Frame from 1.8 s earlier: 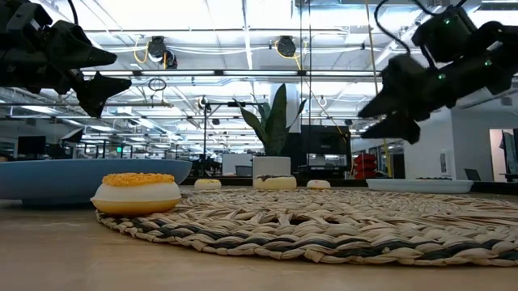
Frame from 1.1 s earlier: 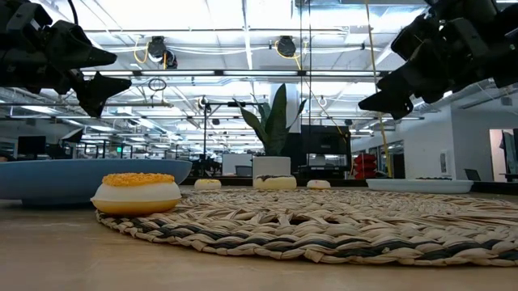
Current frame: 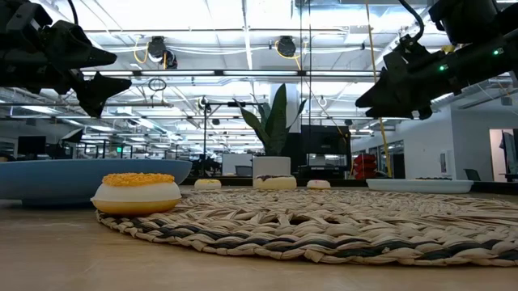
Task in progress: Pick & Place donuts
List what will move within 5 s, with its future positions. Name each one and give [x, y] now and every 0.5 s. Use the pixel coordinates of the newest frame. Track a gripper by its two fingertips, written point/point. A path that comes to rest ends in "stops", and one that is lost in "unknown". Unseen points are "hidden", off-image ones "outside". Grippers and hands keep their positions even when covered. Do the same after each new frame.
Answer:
robot's right gripper: [358, 116]/[369, 124] [352, 86]/[362, 95] [333, 84]/[346, 90] [322, 150]/[335, 150] [322, 178]/[336, 177] [317, 191]/[330, 189] [309, 196]/[324, 195] [312, 197]/[327, 195] stops

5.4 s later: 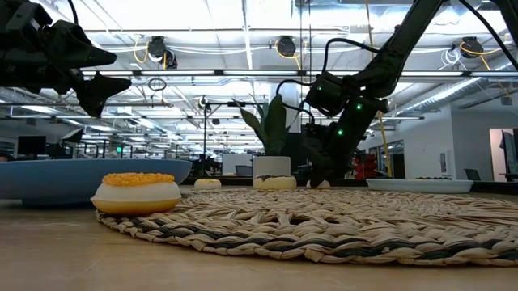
small pink-iced donut: [318, 185] [316, 183] [310, 168] [304, 153] [307, 148] [324, 145] [357, 140] [389, 136] [411, 153] [420, 168] [426, 175]
robot's right gripper: [314, 196]/[325, 195] [313, 194]/[323, 193] [307, 177]/[317, 177] [300, 161]/[310, 162] [300, 156]/[309, 157] [314, 152]/[322, 153] [354, 137]/[362, 137] [388, 145]/[397, 143] [411, 170]/[423, 167] [417, 184]/[431, 181] [419, 188]/[433, 185]

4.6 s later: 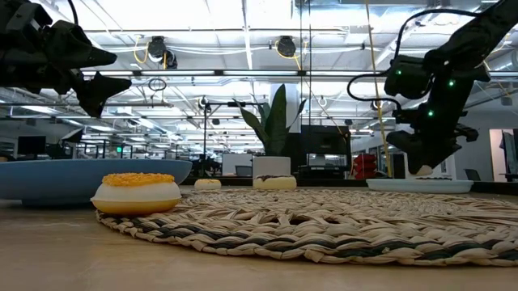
small pink-iced donut: [420, 170] [427, 176] [422, 179] [420, 178] [418, 177] [420, 178] [422, 179] [423, 179] [423, 182] hidden hidden
robot's right gripper: [414, 184]/[428, 181] [421, 190]/[436, 187] [416, 191]/[430, 189] [413, 193]/[427, 192] [412, 189]/[427, 188] [414, 189]/[428, 187] [416, 190]/[431, 188] [416, 190]/[432, 188] [417, 189]/[436, 186] [398, 174]/[415, 177] [362, 108]/[366, 123]

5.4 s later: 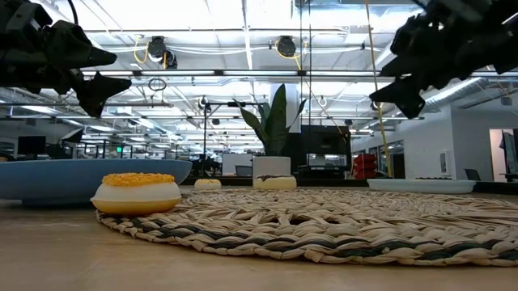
robot's left gripper: [133, 82]/[118, 60] [133, 82]/[118, 59] [133, 82]/[118, 60] [133, 82]/[118, 59] [133, 83]/[118, 60] [133, 83]/[118, 60] [140, 71]/[134, 52] [140, 118]/[151, 103] [144, 149]/[162, 144] [121, 172]/[141, 171] [132, 185]/[152, 183]
robot's right gripper: [381, 87]/[374, 108] [429, 36]/[403, 62] [434, 69]/[415, 86] [439, 76]/[418, 91] [436, 63]/[416, 83] [436, 60]/[416, 80] stops

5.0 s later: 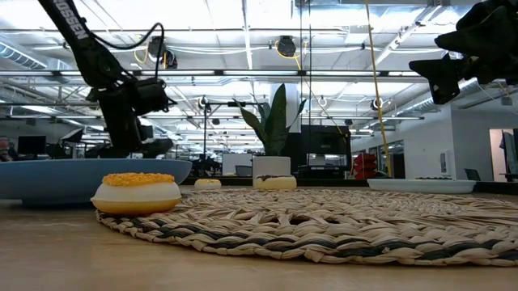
pale blue-iced donut: hidden hidden hidden [168, 131] [161, 68] [127, 27] [92, 5] [82, 24] [80, 52] [90, 98] [97, 130]
robot's left gripper: [132, 185]/[152, 183] [136, 186]/[154, 184] [145, 185]/[152, 185] [163, 151]/[169, 148] [173, 79]/[174, 70] [142, 48]/[136, 34] [122, 10]/outside [110, 20]/[99, 8] [103, 84]/[94, 72] [113, 116]/[107, 106] [118, 148]/[115, 140]

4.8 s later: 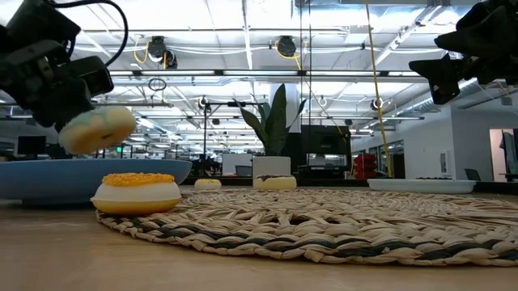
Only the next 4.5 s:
robot's left gripper: [116, 143]/[112, 134] [127, 148]/[125, 143] [117, 184]/[115, 182] [129, 179]/[127, 177] [119, 185]/[119, 182] [119, 187]/[118, 182] [118, 187]/[115, 181] [113, 185]/[109, 175] [126, 155]/[123, 138] [134, 126]/[127, 100]

